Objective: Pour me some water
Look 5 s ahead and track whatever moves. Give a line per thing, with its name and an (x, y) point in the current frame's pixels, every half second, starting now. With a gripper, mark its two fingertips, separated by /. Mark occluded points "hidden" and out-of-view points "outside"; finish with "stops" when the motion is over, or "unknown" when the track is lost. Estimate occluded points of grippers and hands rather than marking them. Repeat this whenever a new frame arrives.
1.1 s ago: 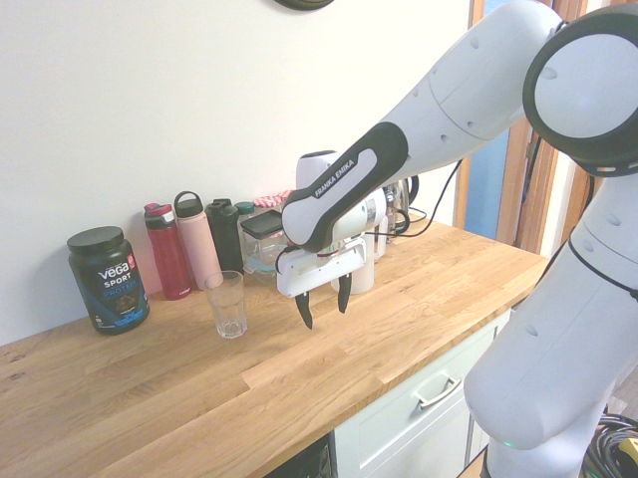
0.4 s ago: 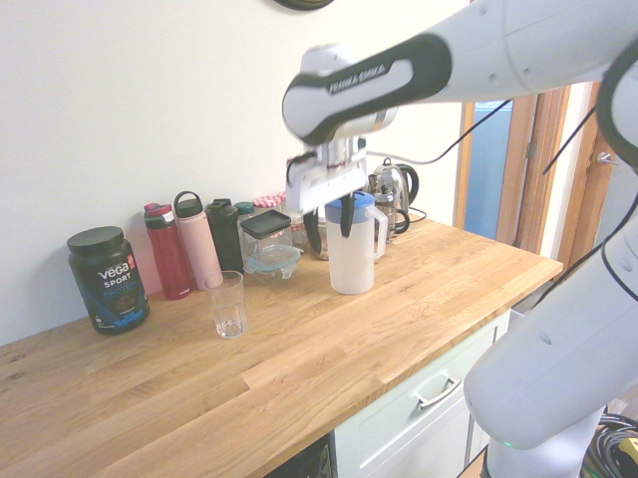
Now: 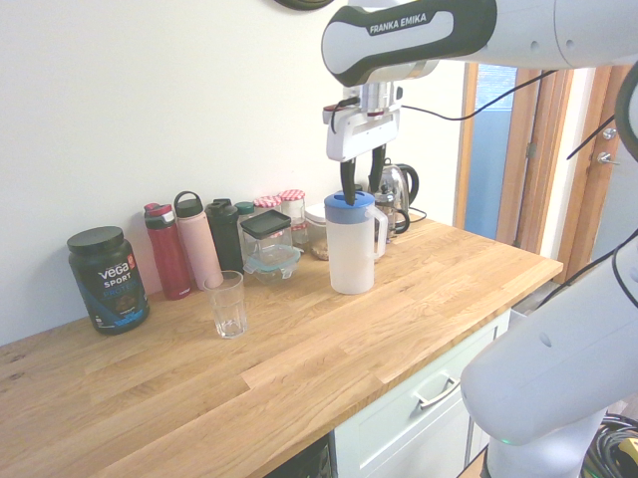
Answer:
translucent pitcher with blue lid: (352, 243) (352, 243) (352, 243) (352, 243) (352, 243) (353, 243) (355, 240) (334, 225) (298, 246) (288, 258) (288, 259)
white Franka gripper with black fingers: (351, 205)/(374, 193) (366, 213)/(390, 202) (364, 228)/(387, 217) (366, 235)/(386, 223) (370, 233)/(383, 225) (375, 230)/(381, 226) (377, 224)/(382, 220) (358, 204)/(363, 201) (321, 220)/(326, 214) (305, 228)/(309, 221) (297, 226)/(302, 219)

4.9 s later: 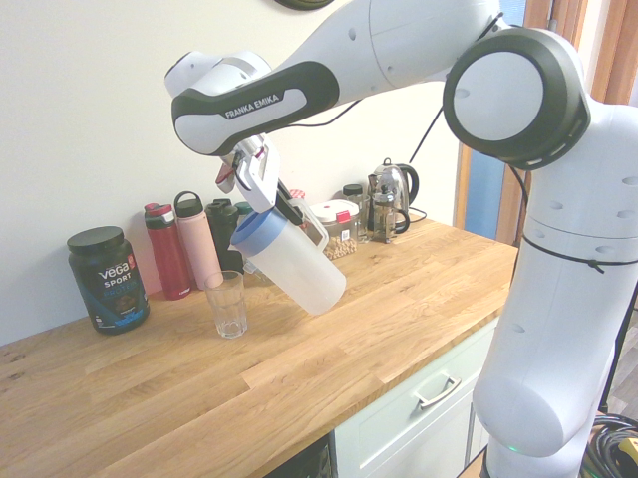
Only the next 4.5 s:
translucent pitcher with blue lid: (289, 259) (283, 262) (286, 266) (289, 267) (302, 257) (318, 244) (334, 231) (364, 230) (366, 230) (372, 247)
white Franka gripper with black fingers: (298, 225)/(303, 218) (288, 229)/(293, 222) (289, 234)/(294, 227) (289, 234)/(294, 227) (309, 225)/(314, 219) (333, 214)/(339, 208) (358, 203)/(364, 198) (391, 211)/(399, 207) (390, 221)/(400, 217) (395, 237)/(404, 232)

